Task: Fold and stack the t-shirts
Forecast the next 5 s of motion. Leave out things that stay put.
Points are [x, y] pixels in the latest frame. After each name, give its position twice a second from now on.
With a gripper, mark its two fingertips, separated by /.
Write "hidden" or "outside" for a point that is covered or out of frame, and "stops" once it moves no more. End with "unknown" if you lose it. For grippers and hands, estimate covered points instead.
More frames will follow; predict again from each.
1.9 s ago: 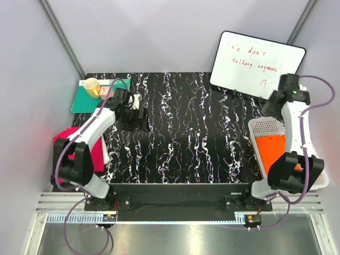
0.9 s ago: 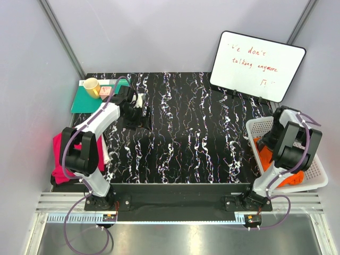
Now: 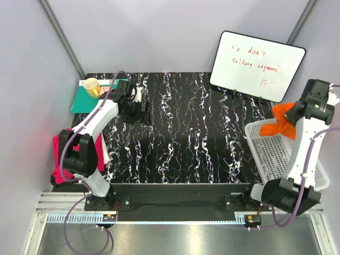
orange t-shirt: [282, 122] [242, 114] [199, 123] [180, 133] [180, 133] [180, 133] [180, 133] [180, 133] [176, 132] [164, 133] [161, 139]
robot's left gripper: [135, 123]/[151, 124] [131, 108]/[148, 109] [130, 108]/[147, 108] [134, 110]/[151, 111] [164, 112]/[179, 115] [182, 117]/[183, 117] [171, 112]/[185, 115] [175, 122]/[180, 123] [174, 114]/[174, 114] [161, 123]/[161, 123] [156, 128]/[156, 128]
robot's right gripper: [292, 122]/[292, 122] [259, 100]/[259, 100] [186, 124]/[186, 124] [175, 129]/[183, 129] [193, 113]/[204, 115] [194, 120]/[205, 121] [197, 123]/[208, 123] [198, 124]/[209, 125] [196, 123]/[207, 124] [186, 125]/[193, 127] [177, 128]/[183, 130]

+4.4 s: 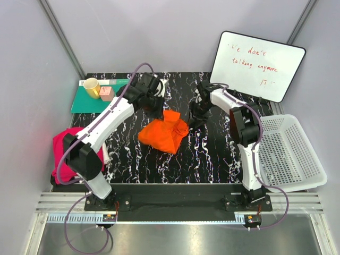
orange t-shirt: [165, 132] [161, 139] [161, 139] [174, 135] [183, 135] [182, 135] [182, 135] [182, 135] [181, 136] [178, 139] [171, 140]
robot's left gripper: [163, 119]/[163, 119] [156, 128]/[156, 128] [156, 127]/[156, 127] [149, 121]/[149, 121] [132, 142]/[151, 145] [151, 124]/[168, 128] [167, 132]/[168, 132] [164, 135]/[164, 135] [162, 141]/[162, 141] [158, 160]/[158, 160] [148, 173]/[151, 173]
robot's right gripper: [188, 125]/[195, 127] [177, 128]/[183, 129] [179, 134]/[179, 134] [217, 114]/[217, 114] [223, 130]/[223, 130] [215, 115]/[221, 118] [199, 106]/[205, 110] [182, 122]/[188, 125] [181, 127]/[186, 130] [182, 126]/[182, 126] [187, 107]/[187, 107]

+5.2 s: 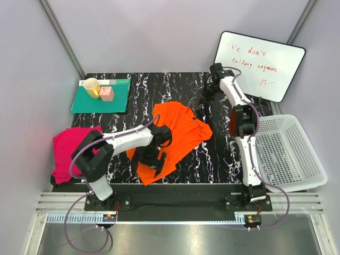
orange t-shirt: [169, 141] [169, 141] [169, 142] [171, 140] [185, 135] [192, 133] [192, 133] [193, 133] [191, 132] [187, 131] [186, 133]
robot's left gripper: [137, 170]/[155, 176] [139, 131]/[159, 133] [135, 124]/[154, 124] [142, 130]/[161, 130] [162, 144]/[176, 148] [174, 149]/[174, 149] [175, 140]/[185, 145] [183, 145]/[184, 146] [175, 138]/[175, 138] [148, 142]/[149, 142] [131, 151]/[131, 151]
robot's right gripper: [198, 105]/[198, 105] [201, 105]/[201, 105] [175, 119]/[175, 119] [182, 124]/[182, 124] [202, 124]/[202, 124] [211, 125]/[211, 125] [211, 125]/[211, 125] [211, 125]/[211, 125] [210, 126]/[210, 126] [209, 127]/[209, 127] [214, 126]/[214, 126]

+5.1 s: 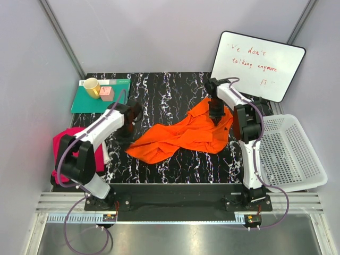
orange t-shirt: [186, 134] [189, 132] [189, 133] [189, 133] [189, 133] [187, 135] [183, 139] stops
robot's left gripper: [125, 149]/[125, 149] [101, 149]/[115, 147] [142, 121]/[160, 125] [165, 129]/[170, 131] [174, 139]/[174, 139] [169, 135]/[169, 135] [169, 145]/[169, 145] [163, 135]/[176, 140] [164, 139]/[174, 143] [164, 143]/[167, 144] [169, 138]/[169, 138]
robot's right gripper: [217, 125]/[217, 125] [220, 124]/[220, 124] [211, 116]/[215, 117] [207, 116]/[211, 116] [200, 116]/[203, 117] [188, 133]/[191, 133] [184, 130]/[187, 131] [184, 131]/[187, 131] [198, 126]/[201, 127] [201, 122]/[204, 123] [201, 123]/[204, 124]

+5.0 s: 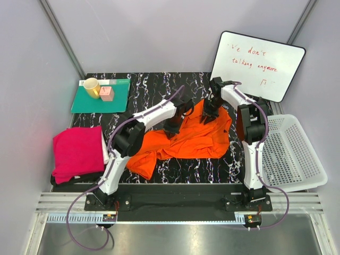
robot's left gripper: [169, 138]/[169, 138] [161, 135]/[168, 138] [159, 134]/[170, 138] [162, 137]/[170, 140] [165, 139]/[165, 139] [158, 130]/[158, 131] [132, 120]/[144, 125] [136, 119]/[153, 124] [148, 132]/[161, 138] [158, 140]/[162, 141] [150, 135]/[150, 135]

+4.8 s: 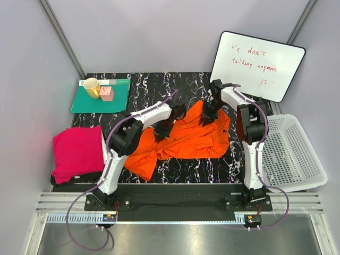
robot's left gripper: [157, 141]/[157, 141] [131, 127]/[133, 128] [126, 126]/[142, 129] [126, 134]/[144, 136] [132, 140]/[141, 142] [137, 138]/[137, 138] [137, 138]/[137, 138] [135, 138]/[135, 138] [132, 133]/[132, 133] [130, 126]/[130, 126] [129, 126]/[129, 126]
robot's right gripper: [199, 125]/[202, 126] [199, 125]/[202, 126] [199, 125]/[202, 126] [199, 125]/[202, 126] [200, 124]/[203, 126] [202, 110]/[209, 113] [201, 106]/[207, 109] [208, 103]/[213, 106] [206, 102]/[212, 105] [205, 106]/[210, 109] [205, 108]/[205, 108]

